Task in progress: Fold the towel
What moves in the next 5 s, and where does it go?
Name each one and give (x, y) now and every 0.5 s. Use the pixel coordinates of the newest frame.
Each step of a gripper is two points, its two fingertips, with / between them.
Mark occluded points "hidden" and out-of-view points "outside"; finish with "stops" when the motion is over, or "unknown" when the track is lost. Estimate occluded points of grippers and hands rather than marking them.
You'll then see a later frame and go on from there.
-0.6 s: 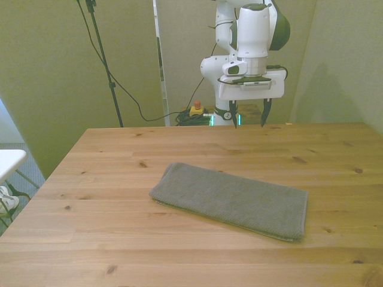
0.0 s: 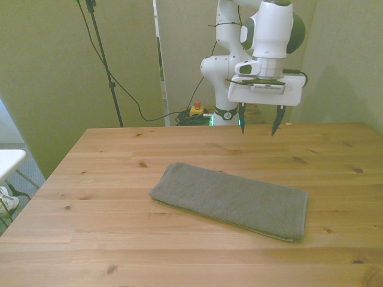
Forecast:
gripper: (242, 130)/(268, 132) (269, 151)/(299, 160) (280, 170)/(310, 184) (290, 184)/(319, 201) (294, 194)/(322, 212) (289, 192)/(315, 211) (285, 194)/(311, 212) (275, 195)/(301, 214) (267, 193)/(293, 211) (269, 194)/(290, 209) (279, 198)/(288, 203)

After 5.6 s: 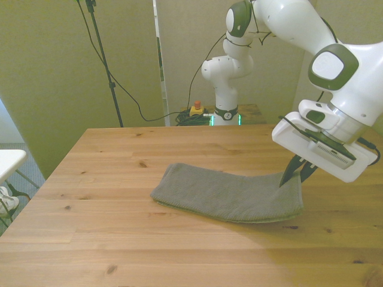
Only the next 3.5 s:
grey towel: (229, 194) (221, 188) (213, 182) (205, 180) (197, 180) (194, 180) stops
gripper: (283, 187)/(284, 187) (269, 167)/(270, 167) (245, 148)/(245, 148) (215, 152)/(215, 152) (191, 150)/(191, 150) (184, 150)/(184, 150) (182, 145)/(191, 150) (225, 129)/(247, 131)

